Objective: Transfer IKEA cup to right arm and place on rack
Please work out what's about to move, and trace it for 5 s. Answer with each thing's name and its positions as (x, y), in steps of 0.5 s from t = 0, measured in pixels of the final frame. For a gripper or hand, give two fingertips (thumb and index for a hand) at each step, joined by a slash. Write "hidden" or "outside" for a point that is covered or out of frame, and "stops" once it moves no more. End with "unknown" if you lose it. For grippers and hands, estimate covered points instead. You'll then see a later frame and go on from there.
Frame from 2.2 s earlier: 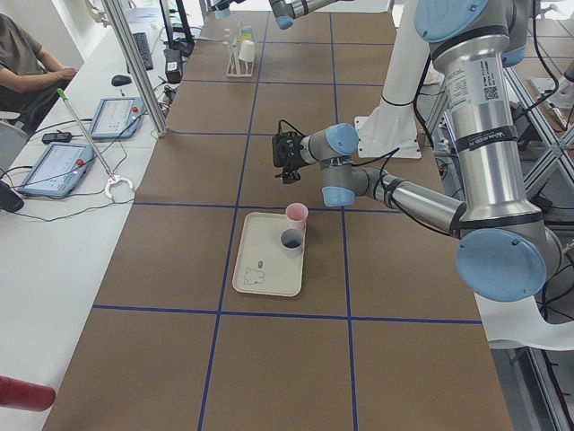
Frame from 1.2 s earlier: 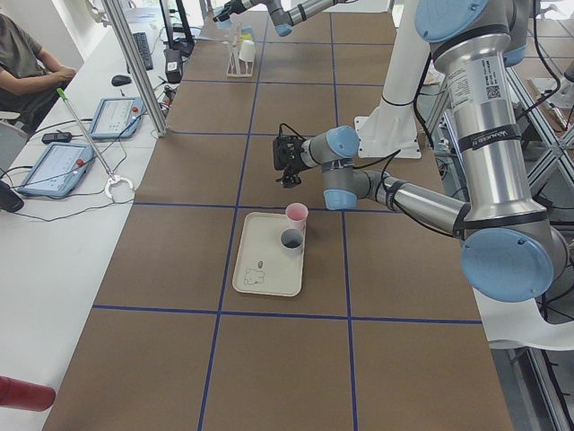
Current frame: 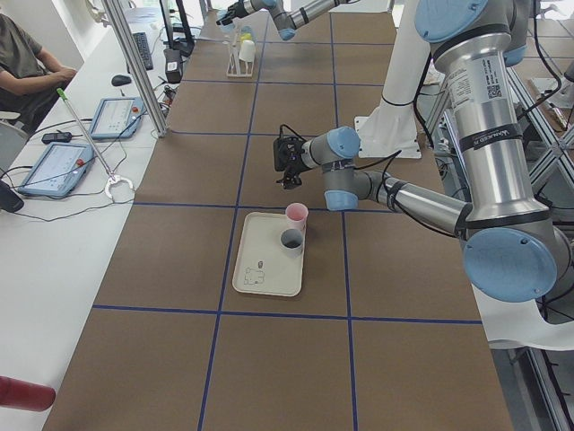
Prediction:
robot's left gripper: (278, 181)/(277, 154) (278, 181)/(277, 154) (278, 182)/(277, 155) (279, 187)/(278, 161) (293, 216)/(295, 191) (296, 241)/(303, 218) (284, 252)/(293, 231) (279, 258)/(287, 237) (281, 257)/(290, 237) (285, 256)/(291, 242) (286, 250)/(286, 250)
robot's right gripper: (217, 23)/(221, 16) (218, 23)/(221, 16) (218, 24)/(223, 14) (216, 14)/(219, 6) outside outside outside stops

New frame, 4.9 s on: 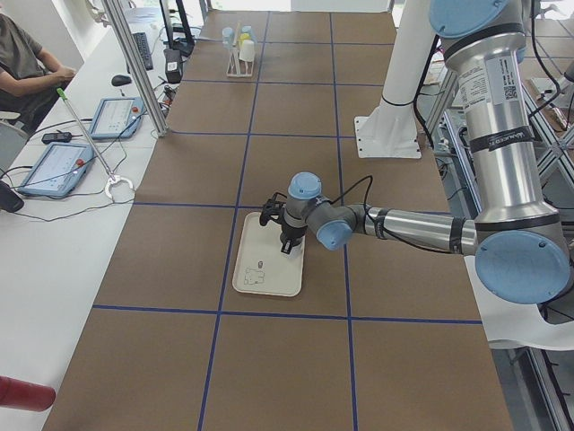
grey cup: (291, 242) (268, 244) (227, 218) (204, 183) (206, 131) (217, 97) (229, 65) (240, 44) (248, 45) (257, 46) (261, 46)
robot's left gripper: (288, 250)/(288, 249) (260, 252)/(261, 252) (223, 234)/(223, 233) (206, 190)/(206, 189) (213, 147)/(213, 146) (232, 96)/(231, 96) (244, 64)/(243, 63) (249, 49)/(248, 49) (256, 49)/(255, 49) (265, 52)/(265, 52) (269, 51)/(269, 51)
robot's right gripper: outside outside outside outside/(232, 8) (229, 12)/(234, 24) (236, 23)/(241, 39) (242, 21)/(248, 40) (248, 18)/(252, 41) (250, 18)/(254, 42) (252, 24)/(256, 47) (254, 28)/(257, 50)

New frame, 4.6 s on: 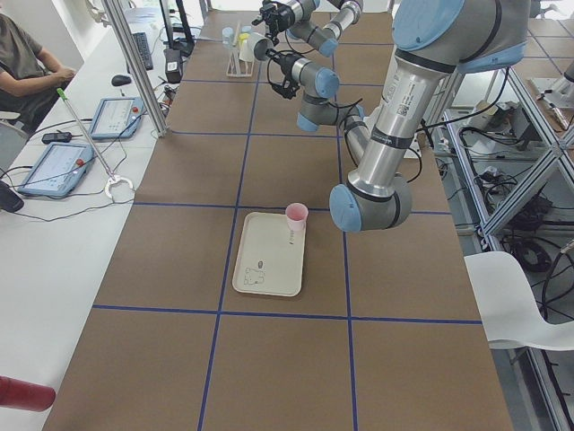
grey cup: (259, 47) (261, 45) (264, 44) (265, 42) (265, 42) (265, 42) (265, 41) (264, 40) (249, 28) (234, 16) (225, 12)
robot's left gripper: (267, 53)/(267, 52) (270, 50)/(269, 50) (272, 49)/(271, 49) (274, 48)/(274, 47) (274, 50)/(273, 49) (274, 49)/(273, 48) (280, 52)/(270, 44) (284, 54)/(268, 42) (285, 55)/(272, 39) (281, 74)/(270, 52) (273, 101)/(264, 76)
robot's right gripper: (253, 25)/(256, 48) (254, 28)/(258, 51) (255, 29)/(258, 51) (256, 30)/(259, 52) (257, 31)/(260, 53) (257, 31)/(260, 51) (256, 33)/(258, 50) (249, 24)/(251, 41) (230, 5)/(233, 21) (221, 4)/(224, 13) (213, 11)/(216, 10)

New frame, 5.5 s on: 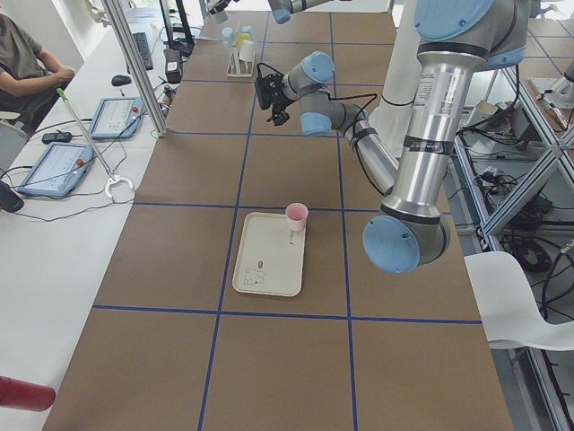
grey cup: (218, 12) (221, 19) (224, 27) (227, 33) (228, 36) (229, 38) (229, 39) stops
hand on the right: (65, 70)/(72, 73) (65, 70)/(72, 73) (65, 70)/(72, 73) (66, 71)/(72, 73) (67, 75)/(73, 77) (68, 80)/(73, 80) stops
robot's left gripper: (268, 122)/(261, 96) (266, 131)/(260, 105) (266, 133)/(261, 108) (266, 134)/(261, 109) (267, 135)/(261, 109) (267, 134)/(261, 109) (268, 133)/(262, 108) (268, 132)/(262, 106) (268, 131)/(263, 105) (269, 133)/(263, 107) (272, 146)/(267, 122)
robot's right gripper: (211, 13)/(214, 7) (214, 20)/(215, 14) (218, 28)/(219, 21) (219, 32)/(221, 25) (220, 35)/(222, 28) (221, 37)/(223, 30) (222, 35)/(223, 28) (222, 31)/(224, 24) (223, 30)/(225, 21) (221, 24)/(223, 16) (223, 10)/(224, 4)

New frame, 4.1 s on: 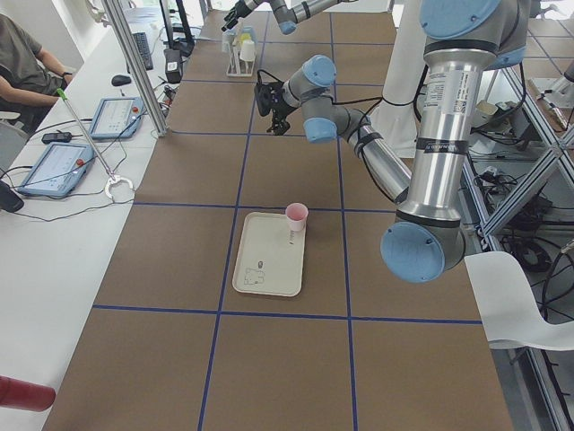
pink cup: (297, 216) (297, 216) (297, 216) (297, 216) (297, 216) (297, 216) (297, 216) (297, 216) (297, 216) (296, 216) (275, 204)
hand on the right: (68, 83)/(74, 82) (68, 83)/(74, 82) (68, 83)/(74, 82) (65, 79)/(70, 78) (32, 42)/(33, 38) (1, 7)/(0, 2) (5, 6)/(4, 1) (8, 6)/(8, 0) (35, 40)/(37, 36) (68, 84)/(74, 82) (67, 84)/(73, 82)
robot's left gripper: (268, 131)/(263, 105) (269, 134)/(263, 108) (272, 148)/(268, 125) (277, 174)/(278, 154) (289, 195)/(293, 175) (291, 212)/(295, 192) (288, 223)/(293, 204) (290, 226)/(295, 207) (296, 226)/(301, 209) (298, 226)/(300, 218) (298, 218)/(298, 218)
robot's right gripper: (223, 30)/(225, 21) (221, 23)/(223, 15) (224, 8)/(225, 3) (230, 0)/(232, 0) (232, 3)/(236, 8) (238, 10)/(242, 16) stops

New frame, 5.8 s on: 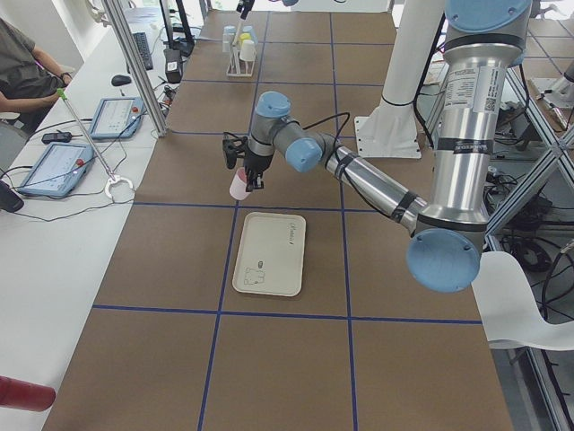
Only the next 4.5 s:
pink cup: (241, 184) (239, 142) (237, 100) (244, 70) (258, 66) (265, 63) (269, 59) (273, 55) stops
hand on the left: outside outside (56, 61)/(65, 57) (66, 58)/(73, 55) (77, 55)/(89, 53) (82, 57)/(94, 57) (83, 61)/(94, 64) (85, 65)/(93, 71) stops
hand on the right: (66, 84)/(73, 83) (65, 73)/(70, 76) (63, 63)/(68, 69) (67, 57)/(71, 64) (82, 56)/(94, 58) (88, 58)/(102, 58) (88, 61)/(100, 61) (89, 65)/(97, 65) stops
robot's left gripper: (251, 194)/(251, 194) (241, 147)/(241, 146) (243, 107)/(242, 106) (257, 73)/(257, 72) (269, 70)/(269, 70) (274, 65)/(273, 65) (279, 61)/(279, 61) (282, 58)/(282, 58) stops
robot's right gripper: (238, 13)/(242, 19) (237, 11)/(242, 20) (238, 16)/(244, 29) (243, 22)/(248, 38) (252, 26)/(256, 44) (256, 30)/(261, 50) (259, 32)/(264, 53) (261, 35)/(266, 56) (264, 38)/(269, 59) (266, 40)/(271, 60)

